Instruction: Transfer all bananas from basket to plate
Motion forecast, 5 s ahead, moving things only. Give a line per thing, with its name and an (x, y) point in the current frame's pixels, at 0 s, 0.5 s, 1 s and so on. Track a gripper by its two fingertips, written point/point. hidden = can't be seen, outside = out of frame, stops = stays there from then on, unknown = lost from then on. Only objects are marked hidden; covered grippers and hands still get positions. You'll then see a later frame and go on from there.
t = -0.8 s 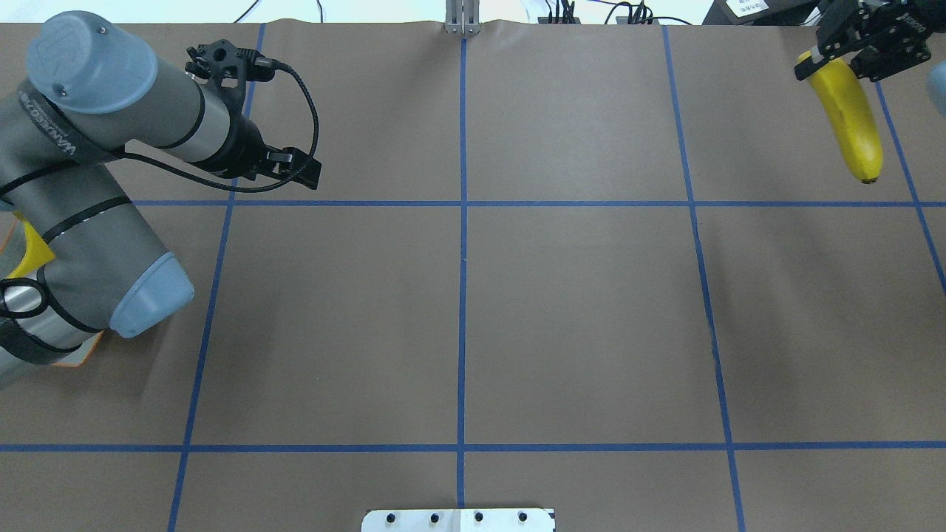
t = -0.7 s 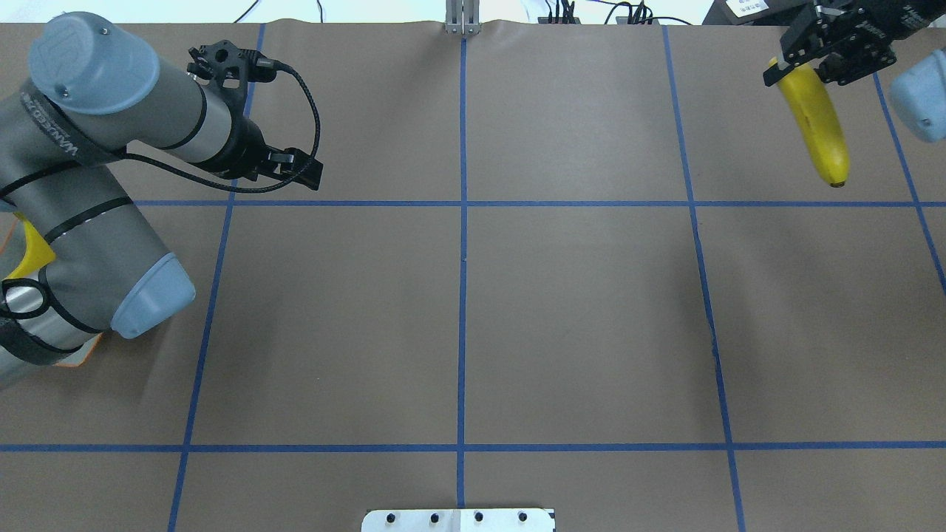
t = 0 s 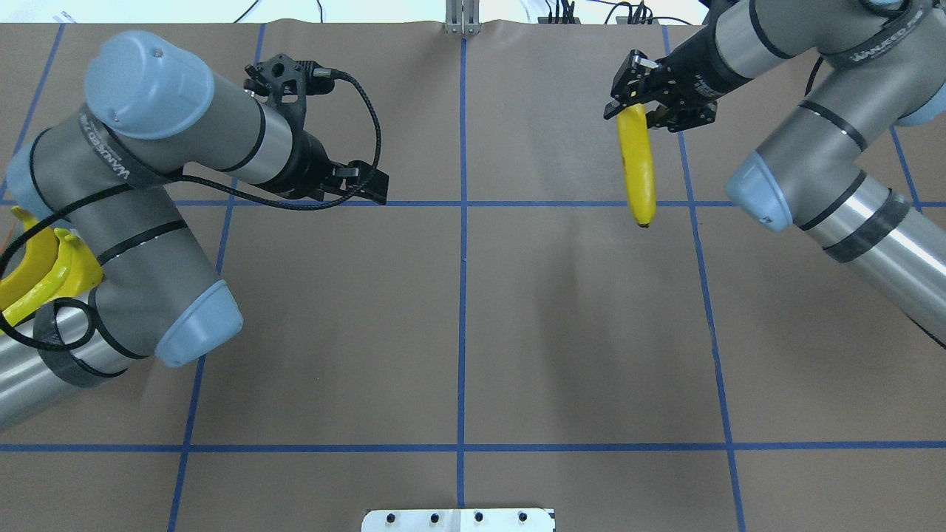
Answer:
yellow banana: (637, 163) (573, 180) (485, 204) (473, 210) (467, 211) (464, 208) (391, 194) (227, 175) (130, 189) (80, 220) (62, 234)
robot's left gripper: (323, 192)/(380, 196) (398, 209)/(452, 211) (439, 203)/(495, 206) (445, 199)/(501, 202) (455, 198)/(492, 199) (460, 198)/(487, 199) (400, 189)/(424, 192) (222, 172)/(239, 182) (92, 201)/(99, 221) (53, 227)/(54, 253) (43, 232)/(39, 259)
robot's right gripper: (607, 116)/(631, 130) (534, 134)/(557, 153) (475, 150)/(496, 174) (460, 154)/(480, 179) (458, 154)/(479, 179) (455, 141)/(491, 185) (514, 119)/(551, 172) (574, 131)/(611, 175) (599, 146)/(635, 183) stops

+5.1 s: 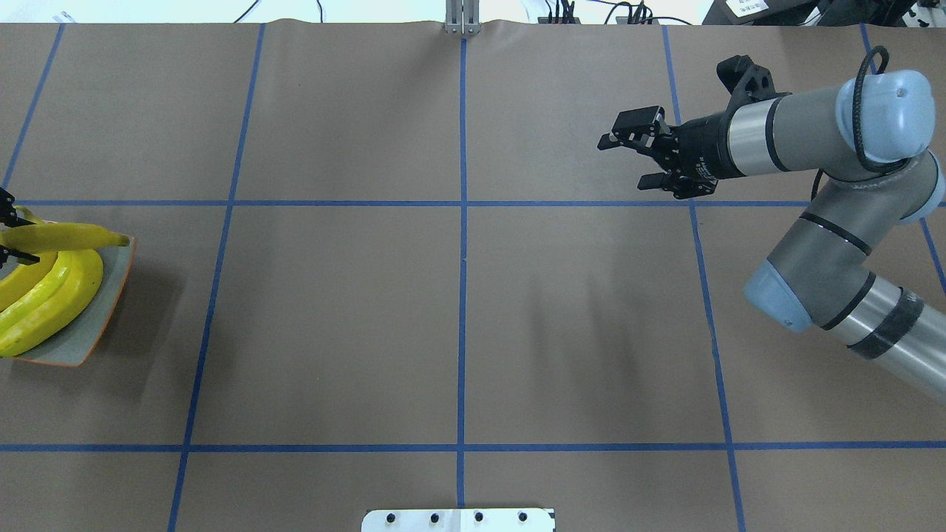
yellow banana: (59, 236) (53, 247) (46, 266) (42, 284) stops
robot's left gripper: (42, 233)/(38, 260) (39, 241)/(32, 267) (37, 247)/(30, 273) (33, 230)/(19, 286) (39, 216)/(38, 269) (42, 179)/(68, 216) (39, 126)/(84, 151) outside/(55, 148) outside/(18, 153) outside/(8, 152) outside
robot's right gripper: (600, 145)/(636, 182) (598, 145)/(634, 181) (597, 143)/(634, 180) (597, 142)/(633, 179) (611, 133)/(647, 171) (706, 135)/(745, 160) (830, 137)/(876, 143) (915, 130)/outside (941, 125)/outside (945, 132)/outside (945, 134)/outside

